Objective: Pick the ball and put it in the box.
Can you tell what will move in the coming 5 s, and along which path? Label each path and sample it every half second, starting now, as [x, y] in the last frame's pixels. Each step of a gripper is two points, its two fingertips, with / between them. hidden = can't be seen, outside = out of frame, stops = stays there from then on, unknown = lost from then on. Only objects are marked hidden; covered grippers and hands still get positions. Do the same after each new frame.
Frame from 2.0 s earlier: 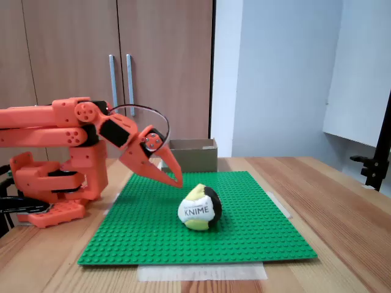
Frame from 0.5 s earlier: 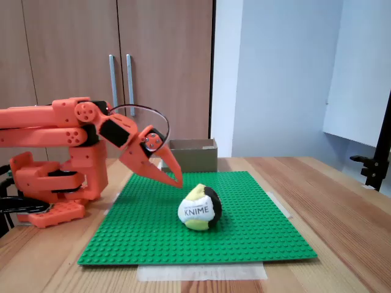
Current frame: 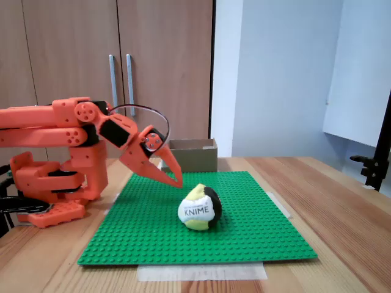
gripper: [175, 201]/[175, 201] [175, 201]/[175, 201] [175, 201]/[175, 201] [180, 191]/[180, 191] [186, 174]/[186, 174] [186, 176]/[186, 176] [184, 180]/[184, 180] [184, 188]/[202, 185] [177, 193]/[226, 193] [174, 201]/[225, 206] [183, 208]/[229, 211]

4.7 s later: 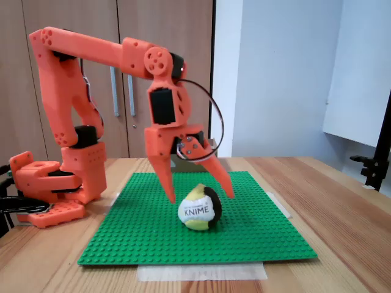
yellow, white and black ball: [200, 208] [200, 208] [201, 208] [201, 208] [201, 208] [202, 208] [201, 207] [199, 207] [198, 206] [203, 188] [214, 154]
gripper: [178, 203]/[228, 208] [182, 211]/[223, 214] [186, 208]/[225, 209] [185, 210]/[225, 210] [187, 212]/[219, 212] [191, 213]/[218, 212] [193, 213]/[216, 212] [193, 214]/[203, 213] [194, 213]/[198, 212] [201, 198]/[205, 197] [216, 158]/[220, 156]

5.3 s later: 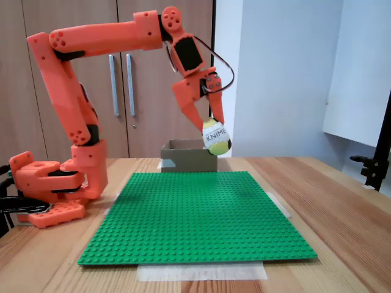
yellow, white and black ball: [216, 137] [202, 128] [189, 115] [189, 117] [191, 126] [191, 132] [190, 135] [189, 141] [187, 151] [186, 155] [186, 155]
gripper: [215, 143]/[218, 141] [201, 129]/[204, 127] [188, 117]/[190, 115] [188, 120]/[190, 119] [189, 126]/[191, 125] [189, 136]/[191, 135] [188, 138]/[190, 137] [184, 141]/[190, 138] [184, 134]/[191, 128] [188, 123]/[190, 120] [193, 114]/[193, 114]

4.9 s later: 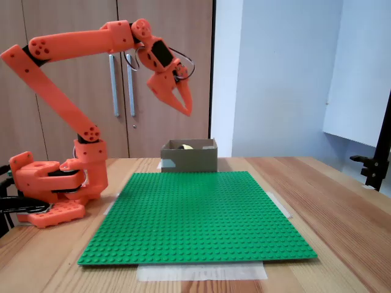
gripper: [190, 115]/[190, 115] [205, 120]/[205, 120] [206, 135]/[206, 135] [201, 142]/[201, 142] [195, 147]/[195, 147] [188, 157]/[188, 157] [184, 166]/[184, 166] [179, 180]/[179, 180] [177, 188]/[177, 188] [173, 199]/[173, 199] [171, 203]/[171, 203]

